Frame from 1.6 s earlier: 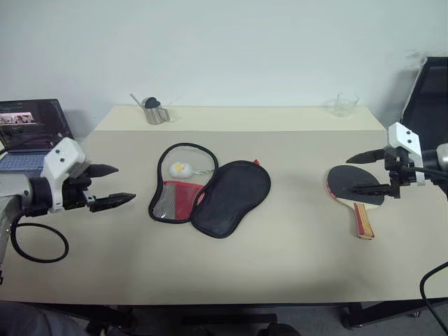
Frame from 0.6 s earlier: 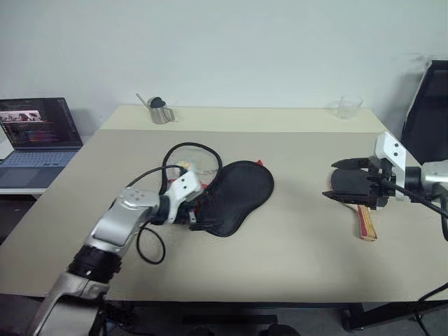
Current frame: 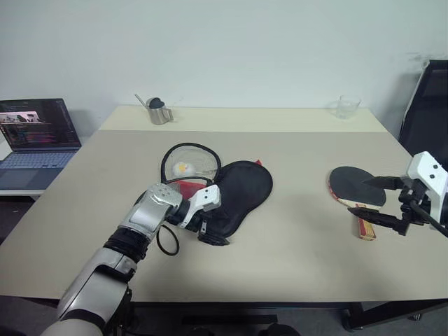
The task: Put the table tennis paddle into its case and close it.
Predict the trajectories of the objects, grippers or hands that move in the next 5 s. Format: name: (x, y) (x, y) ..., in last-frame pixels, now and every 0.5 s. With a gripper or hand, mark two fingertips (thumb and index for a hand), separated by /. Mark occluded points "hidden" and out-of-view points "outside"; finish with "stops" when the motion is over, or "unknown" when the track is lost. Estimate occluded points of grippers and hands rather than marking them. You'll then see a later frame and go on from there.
black and red paddle case: (212, 190) (211, 183) (210, 176) (212, 168) (226, 172) (241, 176) (253, 179) (251, 180) stops
table tennis paddle: (359, 197) (359, 197) (359, 197) (359, 197) (359, 197) (359, 197) (359, 197) (359, 197) (359, 197) (351, 182) (337, 158)
white and yellow plush zipper charm: (183, 169) (183, 169) (183, 169) (185, 169) (193, 167) (203, 165) (216, 162) hidden hidden (212, 162) (212, 162)
left gripper: (227, 218)/(230, 243) (227, 209)/(228, 228) (226, 201)/(227, 213) (235, 190)/(236, 198) (260, 186)/(261, 195) (283, 185)/(285, 196) (298, 193)/(300, 206) (276, 183)/(279, 203) (254, 172)/(257, 200) (238, 174)/(241, 202) (229, 174)/(234, 202)
right gripper: (362, 182)/(347, 209) (361, 179)/(346, 207) (360, 176)/(344, 204) (359, 172)/(342, 202) (354, 170)/(338, 200) (348, 168)/(332, 198) (339, 167)/(325, 196) (360, 175)/(341, 200) (380, 183)/(358, 204) (367, 178)/(348, 196) (350, 163)/(333, 175)

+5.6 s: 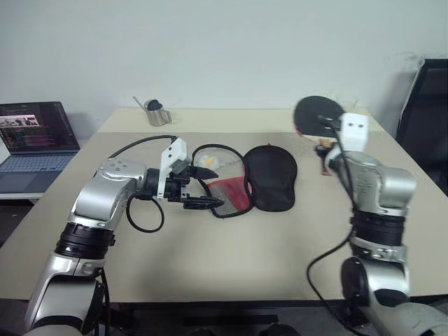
black and red paddle case: (249, 180) (249, 180) (249, 180) (249, 180) (249, 180) (249, 180) (249, 180) (250, 179) (253, 176) (264, 175) (272, 176)
table tennis paddle: (321, 129) (276, 161) (272, 170) stops
left gripper: (218, 176)/(225, 203) (209, 182)/(217, 208) (203, 185)/(212, 211) (201, 185)/(211, 212) (198, 186)/(209, 211) (187, 182)/(201, 204) (178, 180)/(195, 196) (193, 181)/(209, 195) (215, 177)/(228, 191) (240, 181)/(252, 196) (245, 176)/(256, 196)
right gripper: (328, 145)/(316, 149) (284, 172)/(273, 174) (280, 178)/(268, 181) (278, 179)/(265, 182) (280, 178)/(263, 182) (289, 165)/(264, 170) (306, 143)/(279, 147) (325, 134)/(297, 137) (339, 131)/(310, 134) (381, 122)/(354, 125) (387, 135)/(361, 139)

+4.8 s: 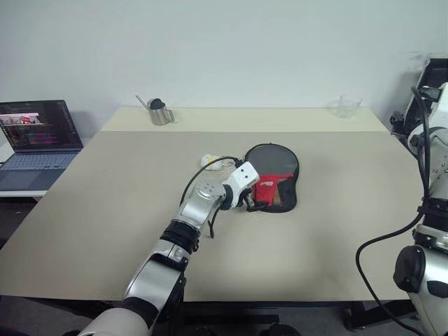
black and red paddle case: (272, 176) (272, 176) (272, 176) (272, 176) (272, 176) (272, 176) (276, 178) (278, 196) (275, 216) (270, 237) (266, 238)
table tennis paddle: (273, 171) (273, 171) (273, 171) (273, 171) (273, 171) (273, 171) (277, 173) (278, 190) (274, 210) (270, 229) (266, 230)
white and yellow plush zipper charm: (212, 162) (212, 162) (212, 162) (212, 162) (212, 162) (212, 162) (215, 162) (219, 161) (225, 167) (232, 176) (232, 176)
left gripper: (256, 188)/(269, 204) (228, 159)/(238, 185) (202, 165)/(214, 189) (204, 165)/(216, 188) (202, 164)/(216, 186) (198, 163)/(212, 184) (199, 163)/(213, 184) (199, 163)/(213, 184) (201, 163)/(214, 184) (202, 163)/(215, 185) (205, 164)/(218, 186)
right gripper: (418, 113)/(393, 117) (341, 168)/(314, 172) (323, 181)/(298, 186) (309, 176)/(284, 178) (293, 188)/(275, 187) (286, 194)/(281, 186) (288, 195)/(284, 187) (291, 218)/(287, 209) (288, 241)/(285, 232) (283, 265)/(281, 257) (279, 260)/(274, 250)

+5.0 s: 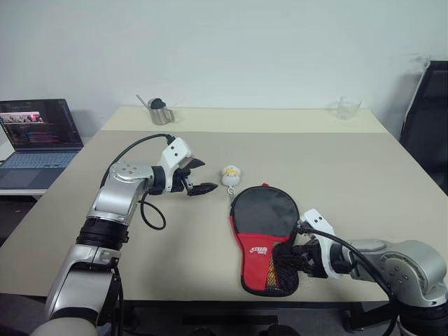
white VR controller: hidden hidden hidden hidden hidden hidden hidden hidden (21, 129) (32, 146) (36, 171)
left gripper: (205, 164)/(218, 186) (198, 161)/(212, 182) (192, 156)/(208, 176) (184, 155)/(202, 171) (216, 163)/(234, 173) (224, 168)/(240, 177) (233, 173)/(245, 181) (242, 173)/(250, 180) (251, 171)/(256, 178) (270, 177)/(274, 183) (282, 183)/(286, 188)
right gripper: (279, 260)/(274, 250) (306, 209)/(299, 221) (261, 185)/(249, 193) (260, 184)/(240, 196) (256, 198)/(239, 208) (253, 201)/(238, 210) (250, 204)/(238, 212) (251, 205)/(239, 212) (252, 204)/(241, 211) (254, 205)/(243, 212) (256, 206)/(245, 213)
human hand on the left: outside outside outside outside outside outside outside outside (14, 129)/(21, 114) (24, 152)/(43, 130) (19, 183)/(61, 169)

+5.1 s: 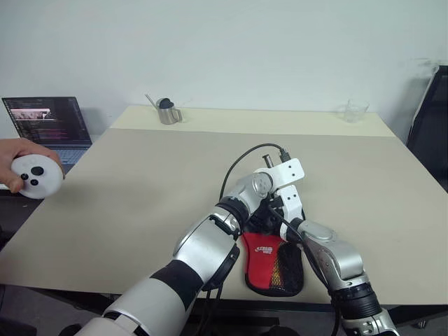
white VR controller: (36, 176) (31, 199) (25, 204) (20, 195) hidden hidden hidden hidden hidden (1, 165) (1, 166)
left gripper: (284, 184)/(288, 189) (289, 187)/(293, 191) (288, 181)/(295, 193) (278, 168)/(291, 189) (267, 161)/(281, 176) (253, 152)/(266, 164) (256, 176)/(270, 190) (262, 197)/(278, 211) (261, 200)/(275, 211) (258, 202)/(270, 211) (256, 204)/(266, 211)
right gripper: (256, 207)/(245, 213) (256, 208)/(245, 214) (255, 209)/(244, 215) (259, 204)/(246, 213) (272, 196)/(254, 211) (286, 192)/(269, 210) (315, 180)/(298, 199) (318, 171)/(300, 184) (296, 170)/(281, 177) (277, 170)/(266, 175) (274, 172)/(264, 177)
human hand on the left: (17, 190)/(64, 177) (5, 217)/(70, 197) (0, 218)/(75, 192) (0, 186)/(56, 162) (0, 161)/(28, 141) outside outside outside outside (0, 161)/(15, 176) (0, 162)/(14, 178)

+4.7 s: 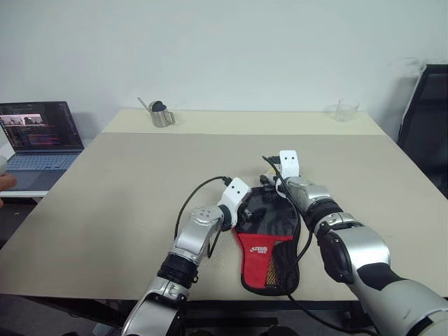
white and yellow plush zipper charm: (272, 176) (275, 175) (300, 175) (318, 182) (319, 197) (317, 210) (315, 227) (313, 248) (311, 272) (311, 309) (301, 317)
white VR controller: (1, 166) (1, 166) (6, 195) (10, 212) hidden hidden hidden hidden hidden hidden hidden
right gripper: (272, 172)/(261, 178) (275, 172)/(266, 176) (300, 174)/(291, 179) (319, 178)/(311, 184) (324, 192)/(315, 198) (323, 207)/(313, 213) (322, 225)/(312, 232) (321, 246)/(311, 254) (320, 269)/(311, 278) (323, 301)/(316, 316) (312, 308)/(305, 324)
human hand on the left: (0, 162)/(15, 178) (0, 162)/(14, 178) (0, 186)/(29, 205) (0, 200)/(38, 221) outside outside outside outside outside outside outside

